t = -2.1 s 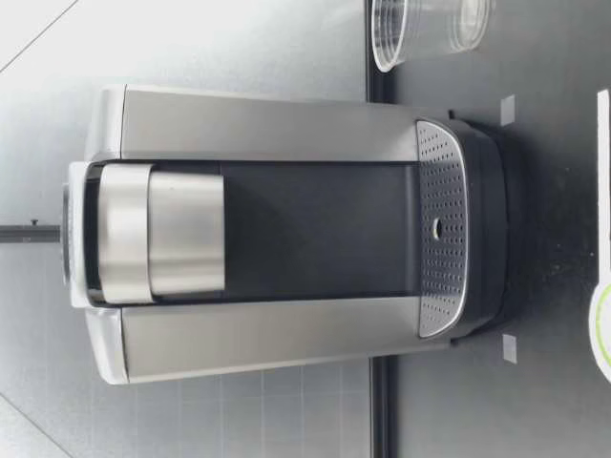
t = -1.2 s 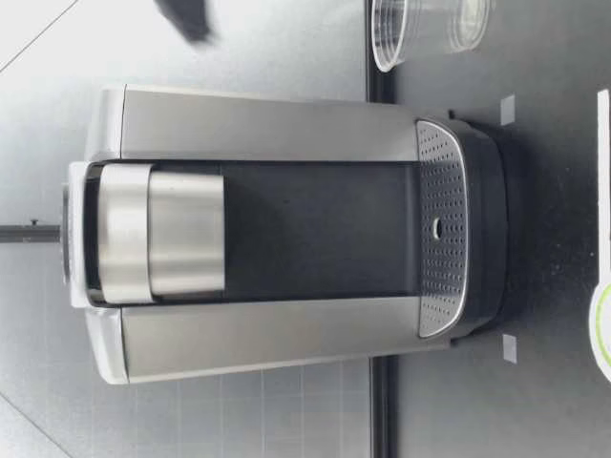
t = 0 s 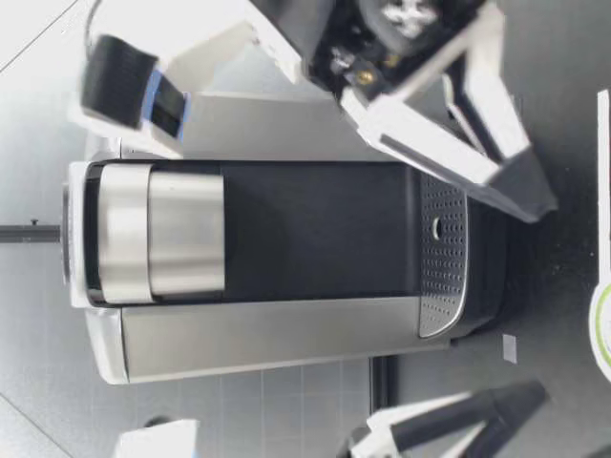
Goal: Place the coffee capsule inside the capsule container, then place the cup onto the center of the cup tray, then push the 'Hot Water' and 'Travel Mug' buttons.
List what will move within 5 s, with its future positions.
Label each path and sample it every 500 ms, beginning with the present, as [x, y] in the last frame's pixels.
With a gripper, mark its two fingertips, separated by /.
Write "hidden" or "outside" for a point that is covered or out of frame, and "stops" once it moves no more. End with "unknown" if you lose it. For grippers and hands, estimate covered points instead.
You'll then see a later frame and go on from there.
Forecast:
white coffee capsule: [607, 332] [607, 332] [607, 332] [607, 329] [606, 326] [595, 337] [583, 347] [579, 351] [574, 352] stops
silver coffee machine lid: [109, 234] [109, 234] [109, 234] [109, 234] [109, 234] [109, 234] [109, 234] [109, 234] [83, 234] [57, 233] [40, 233]
left gripper: [543, 390]/[609, 447] [561, 355]/[609, 415] [579, 320]/[609, 384] [586, 310]/[609, 369] [594, 301]/[609, 355] [569, 312]/[609, 361] [544, 324]/[608, 368] [535, 329]/[607, 370] [528, 327]/[601, 370] [522, 325]/[596, 369] [520, 324]/[595, 368]
right gripper: [533, 220]/[555, 205] [566, 242]/[583, 227] [600, 263]/[609, 248] [605, 269]/[609, 252] [609, 275]/[609, 256] [415, 255]/[419, 243] [219, 234]/[228, 231] [121, 219]/[132, 220] [39, 209]/[43, 211] [1, 198]/[5, 200] [4, 196]/[13, 199]

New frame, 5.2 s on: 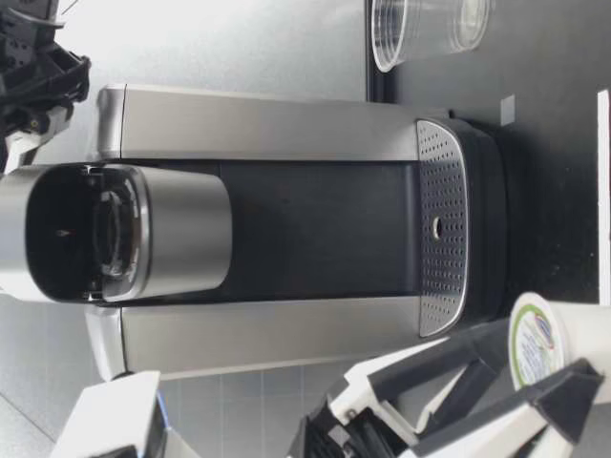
white coffee capsule: [569, 350] [321, 294] [151, 257] [99, 251] [48, 245] [68, 238] [83, 235] [97, 233] [108, 231] stops
left gripper: [519, 323]/[594, 367] [262, 273]/[318, 315] [95, 242]/[138, 278] [64, 241]/[100, 263] [33, 239]/[63, 248] [49, 229]/[88, 238] [57, 242]/[98, 248] [64, 260]/[103, 264] [84, 285]/[120, 288] [159, 334]/[188, 342] [235, 384]/[256, 397]
right gripper: [5, 196]/[16, 198] [2, 151]/[6, 153] [0, 118]/[0, 120] [0, 103]/[0, 105] [0, 88]/[0, 91] [0, 88]/[0, 91] [0, 87]/[0, 89] [0, 86]/[0, 87] [2, 96]/[4, 96] [13, 146]/[22, 145] [24, 196]/[40, 194]

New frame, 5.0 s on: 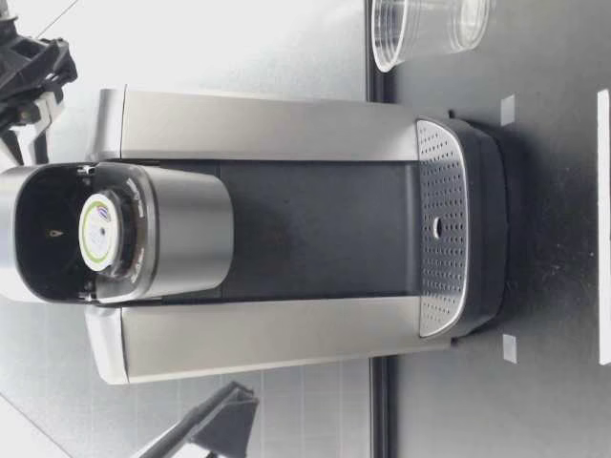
clear plastic cup: [428, 19] [428, 19] [428, 19] [428, 19] [428, 19] [428, 19] [428, 19] [427, 20] [419, 25] [394, 53] [381, 136]
silver coffee machine lid: [29, 233] [56, 233] [84, 233] [106, 234] stops
left gripper: [235, 384]/[256, 397] [235, 383]/[257, 397] [236, 383]/[257, 397] [237, 383]/[259, 397] [244, 385]/[266, 399] [251, 386]/[273, 401] [258, 388]/[280, 403] [262, 390]/[285, 405] [267, 392]/[290, 410] [275, 398]/[298, 416] [283, 405]/[305, 424]
right gripper: [24, 196]/[40, 194] [29, 194]/[44, 193] [35, 193]/[48, 192] [39, 192]/[51, 192] outside outside outside outside outside outside outside

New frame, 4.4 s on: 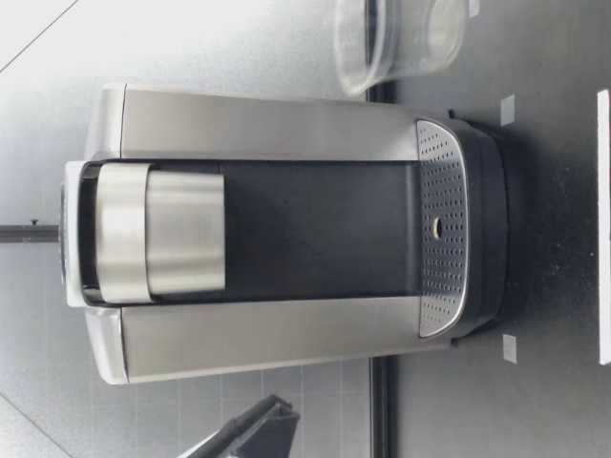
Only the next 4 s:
clear plastic cup: [397, 36] [384, 119] [370, 202] [385, 213] [381, 225] [389, 226] stops
left gripper: [274, 396]/[297, 414] [281, 404]/[304, 422] [288, 411]/[311, 430] [300, 418]/[325, 438] [299, 419]/[324, 440] [299, 419]/[323, 440] [302, 421]/[325, 441] [291, 418]/[312, 435] [268, 410]/[286, 424]
right gripper: outside outside [332, 151]/[339, 141] [346, 164]/[353, 153] [344, 175]/[350, 165] [338, 179]/[351, 164] [329, 142]/[345, 122] [311, 84]/[324, 69] [285, 83]/[297, 73]

